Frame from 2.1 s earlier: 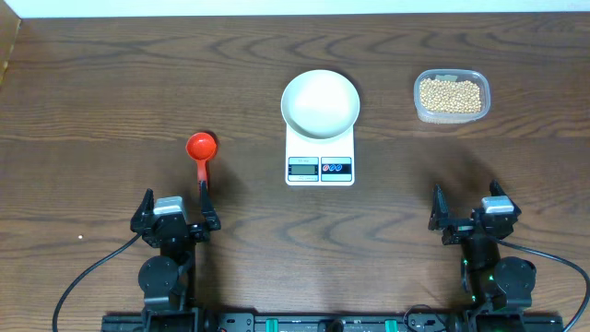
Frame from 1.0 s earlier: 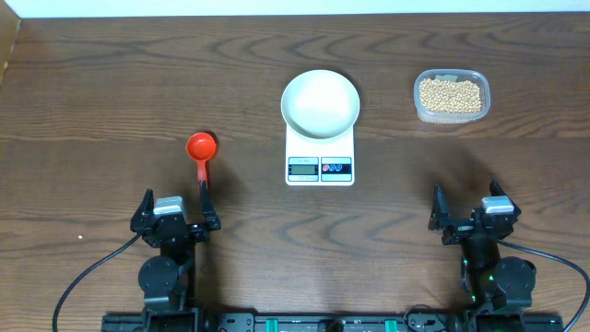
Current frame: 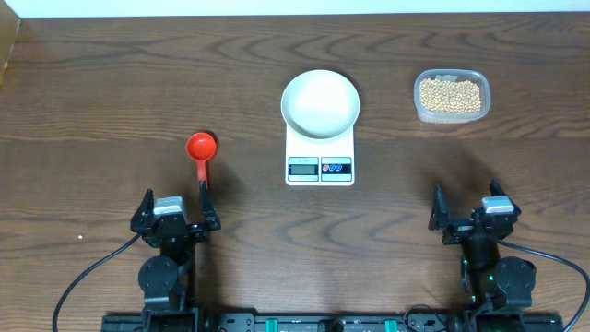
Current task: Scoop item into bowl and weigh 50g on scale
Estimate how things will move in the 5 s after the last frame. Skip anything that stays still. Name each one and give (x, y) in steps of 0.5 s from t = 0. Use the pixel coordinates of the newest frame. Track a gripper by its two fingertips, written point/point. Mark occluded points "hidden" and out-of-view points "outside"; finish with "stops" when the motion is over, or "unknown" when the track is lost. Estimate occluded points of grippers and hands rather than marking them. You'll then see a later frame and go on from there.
red measuring scoop: (202, 160) (202, 160) (202, 160) (202, 160) (202, 160) (202, 160) (202, 160) (202, 158) (205, 153) (207, 146) (200, 124)
robot's left gripper: (152, 190)/(201, 185) (152, 190)/(201, 185) (154, 189)/(204, 184) (165, 163)/(216, 167) (188, 120)/(231, 122) (167, 122)/(208, 120) (164, 143)/(201, 138) (167, 147)/(205, 140) (178, 143)/(194, 139) (185, 141)/(187, 140) (176, 125)/(177, 124)

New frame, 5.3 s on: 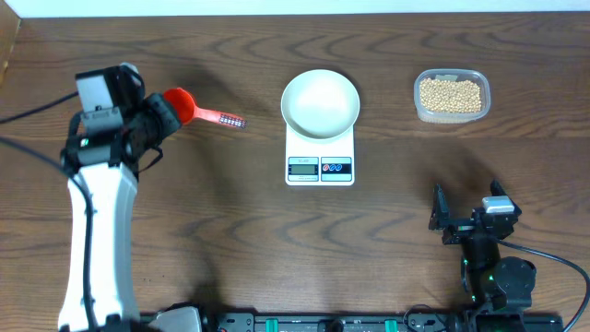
red measuring scoop: (195, 111) (231, 115) (271, 119) (297, 118) (310, 122) (319, 128) (324, 138) (325, 140) (324, 133) stops
robot's left gripper: (166, 111)/(168, 110) (230, 122)/(231, 122) (259, 116)/(260, 116) (271, 113)/(273, 113) (284, 118)/(285, 117) (301, 128)/(302, 128) (300, 131)/(302, 131) (302, 132)/(304, 131) (301, 125)/(302, 125) stops
robot's right gripper: (437, 186)/(489, 183) (430, 188)/(480, 181) (400, 203)/(436, 178) (379, 170)/(390, 138) (350, 151)/(357, 135) (331, 146)/(336, 140) (331, 146)/(337, 140) (333, 148)/(337, 144) (338, 145)/(343, 144) stops

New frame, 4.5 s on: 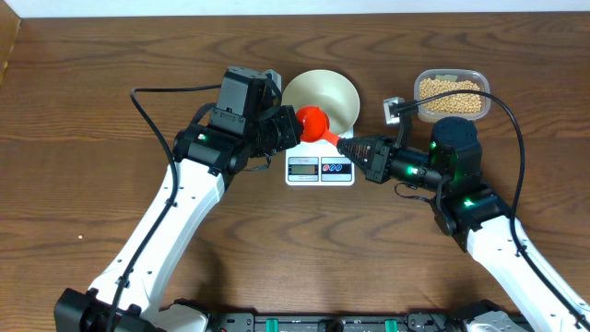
red measuring scoop: (324, 132) (328, 131) (337, 134) (365, 137) (433, 143) (454, 138) (464, 137) stops
robot's left gripper: (300, 125)/(302, 125) (296, 126)/(306, 124) (286, 128)/(317, 122) (282, 126)/(321, 126) (280, 129)/(313, 133) (302, 175)/(325, 182) (319, 176)/(321, 176) (324, 170)/(326, 170) (326, 163)/(328, 163) stops
robot's right gripper: (340, 144)/(340, 144) (340, 143)/(340, 143) (348, 144)/(348, 144) (375, 150)/(375, 150) (443, 156)/(443, 156) (465, 146)/(465, 146) (470, 146)/(470, 146) stops

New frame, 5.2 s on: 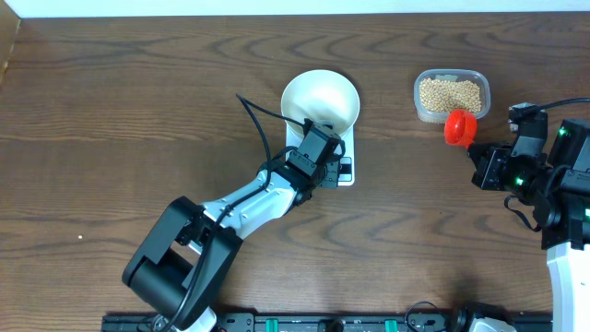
robot's left gripper: (326, 162)/(327, 162) (327, 163)/(328, 163) (326, 165)/(328, 165) (327, 166)/(329, 167) (328, 166)/(329, 166) (316, 164)/(318, 164) (292, 176)/(293, 177) (292, 174)/(293, 175) (293, 174)/(295, 175) (292, 172)/(293, 173) (277, 159)/(310, 185)

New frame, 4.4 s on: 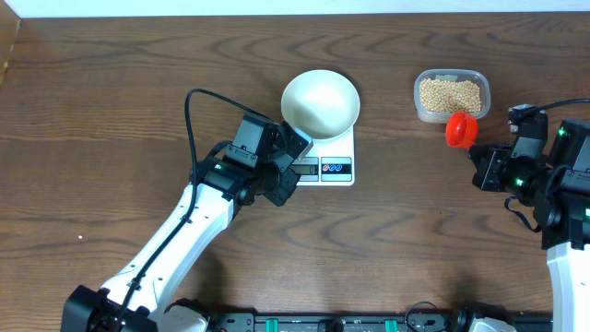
red measuring scoop: (467, 140) (466, 141) (464, 143) (467, 136) (488, 100) (498, 85) (493, 86) (502, 76) (489, 81) (470, 91) (457, 95)
robot's left gripper: (292, 173)/(293, 174) (279, 161)/(307, 183) stops
robot's right gripper: (472, 149)/(472, 149) (472, 151)/(472, 151) (473, 146)/(473, 146) (471, 147)/(471, 147) (489, 108)/(489, 108) (506, 88)/(506, 88) (496, 91)/(496, 91) (505, 83)/(505, 83) (487, 93)/(487, 93) (469, 102)/(469, 102) (449, 108)/(449, 108)

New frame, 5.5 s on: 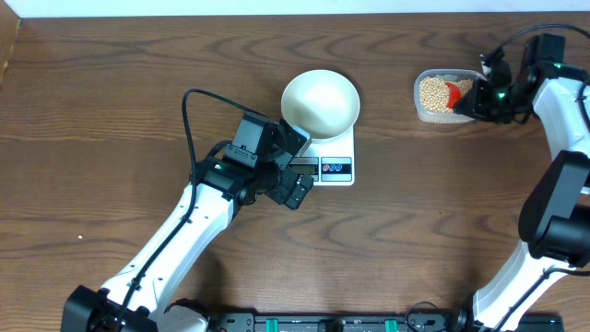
red measuring scoop: (454, 98) (474, 97) (475, 88) (477, 79) (449, 74) (389, 75) (348, 90) (338, 106) (333, 106) (333, 96) (333, 89)
robot's right gripper: (457, 108)/(457, 108) (483, 103)/(483, 103) (485, 97)/(485, 97) (493, 91)/(493, 91) (459, 85)/(459, 85) (402, 86)/(402, 86) (365, 99)/(365, 99) (352, 112)/(352, 112) (343, 106)/(343, 106) (341, 98)/(341, 98) (343, 94)/(343, 94)

